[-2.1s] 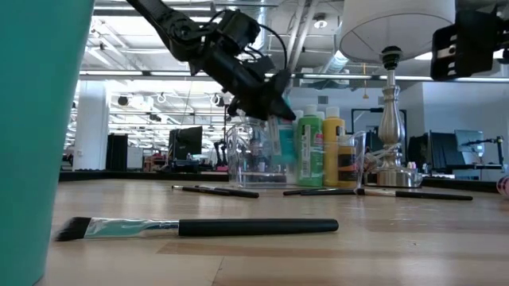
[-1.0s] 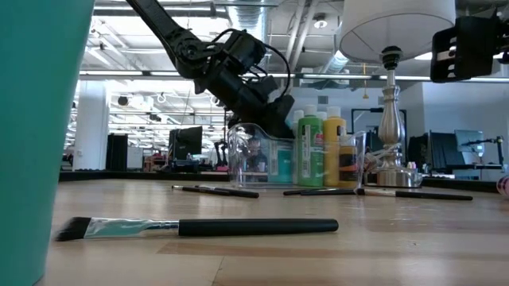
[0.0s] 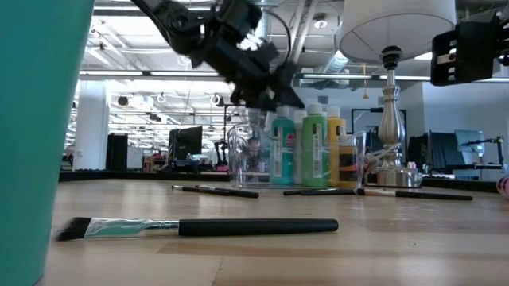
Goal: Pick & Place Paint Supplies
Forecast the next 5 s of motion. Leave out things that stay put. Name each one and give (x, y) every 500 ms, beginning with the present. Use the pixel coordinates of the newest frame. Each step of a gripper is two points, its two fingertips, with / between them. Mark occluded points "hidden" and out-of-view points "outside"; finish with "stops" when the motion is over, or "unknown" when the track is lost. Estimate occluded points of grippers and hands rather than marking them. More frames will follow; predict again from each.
robot's left gripper: (283, 106)/(298, 103) (284, 51)/(296, 42) (294, 19)/(299, 4) outside outside outside outside stops
robot's right gripper: outside/(465, 30) outside/(433, 37) outside outside outside outside outside outside (393, 122)/(402, 129) (344, 146)/(358, 144) (367, 155)/(381, 150)

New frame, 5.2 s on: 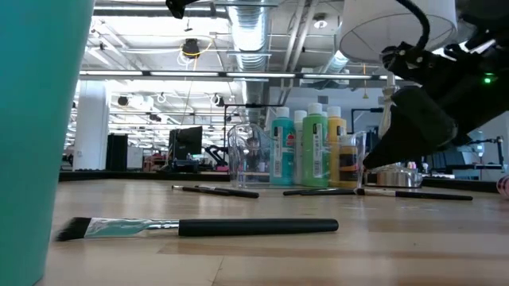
black-handled paintbrush: (414, 195) (414, 195) (414, 195) (414, 195) (414, 195) (407, 194) (402, 193) (394, 174) (377, 110) (369, 20) hidden
robot's left gripper: outside outside outside outside outside outside outside outside outside outside (177, 55)/(177, 40)
robot's right gripper: (366, 164)/(380, 161) (358, 169)/(369, 159) (365, 173)/(375, 163) (364, 174)/(376, 168) (361, 186)/(371, 178) (351, 200)/(363, 193) (359, 202)/(361, 201) (353, 195)/(353, 195) (334, 101)/(334, 101) outside outside

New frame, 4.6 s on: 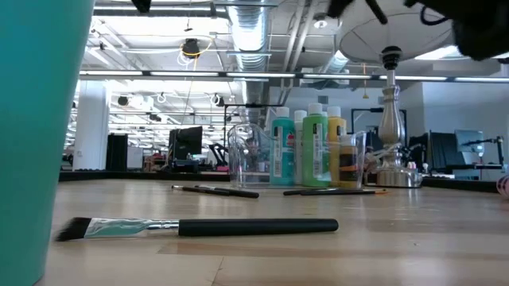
robot's left gripper: outside (171, 70)/(172, 57) (162, 79)/(165, 66) (135, 86)/(141, 76) (122, 102)/(127, 89) (108, 88)/(108, 71) (104, 87)/(103, 70) (103, 88)/(101, 71) (102, 88)/(100, 71) (102, 90)/(99, 72) (98, 88)/(94, 70)

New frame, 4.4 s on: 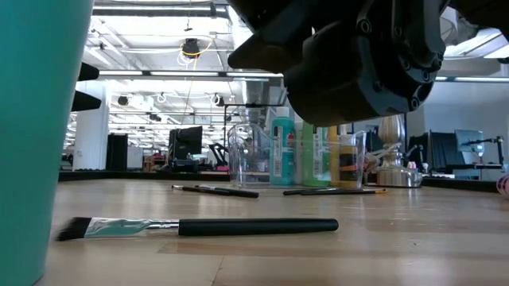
robot's left gripper: (102, 90)/(99, 72) (100, 89)/(96, 71) (94, 84)/(89, 65) (118, 72)/(122, 57) (146, 48)/(144, 30) (192, 29)/(190, 14) outside outside outside outside outside
robot's right gripper: outside outside outside outside outside (258, 14)/(258, 29) (265, 11)/(265, 26) (225, 21)/(231, 41) (208, 52)/(216, 65) (211, 63)/(219, 74) (213, 66)/(220, 77)

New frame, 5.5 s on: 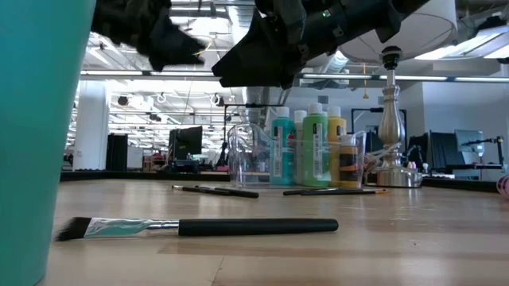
robot's left gripper: (206, 56)/(206, 47) (195, 81)/(191, 72) (195, 112)/(195, 105) (193, 129)/(195, 121) (182, 156)/(189, 149) (187, 140)/(189, 134) (193, 127)/(194, 120) (183, 137)/(184, 129) (156, 147)/(153, 135) (156, 134)/(151, 120) (157, 132)/(152, 118)
robot's right gripper: (215, 72)/(222, 82) (218, 83)/(225, 91) (220, 87)/(227, 95) (225, 94)/(231, 100) (230, 100)/(236, 106) (252, 106)/(252, 108) (246, 43)/(243, 50) outside (152, 30)/(165, 58) (205, 128)/(218, 143) (212, 235)/(218, 215)

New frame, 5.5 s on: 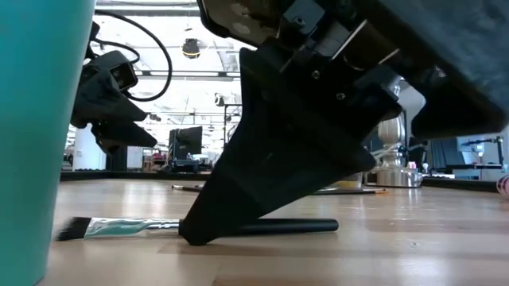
angled black-handled paintbrush: (197, 227) (229, 220) (253, 214) (306, 205) (332, 206) stops
robot's left gripper: (156, 132)/(149, 117) (156, 129)/(150, 114) (157, 128)/(151, 113) (157, 128)/(151, 113) (158, 127)/(152, 112) (158, 127)/(152, 112) (150, 123)/(141, 105) (142, 110)/(131, 90) (135, 98)/(121, 75) stops
robot's right gripper: (205, 250)/(216, 230) (221, 243)/(227, 236) (240, 236)/(249, 235) (275, 202)/(278, 202) (309, 201)/(317, 197) (288, 189)/(303, 186) (291, 150)/(314, 153) (244, 108)/(266, 122) (265, 154)/(288, 159) (269, 167)/(292, 170) (267, 182)/(291, 184)

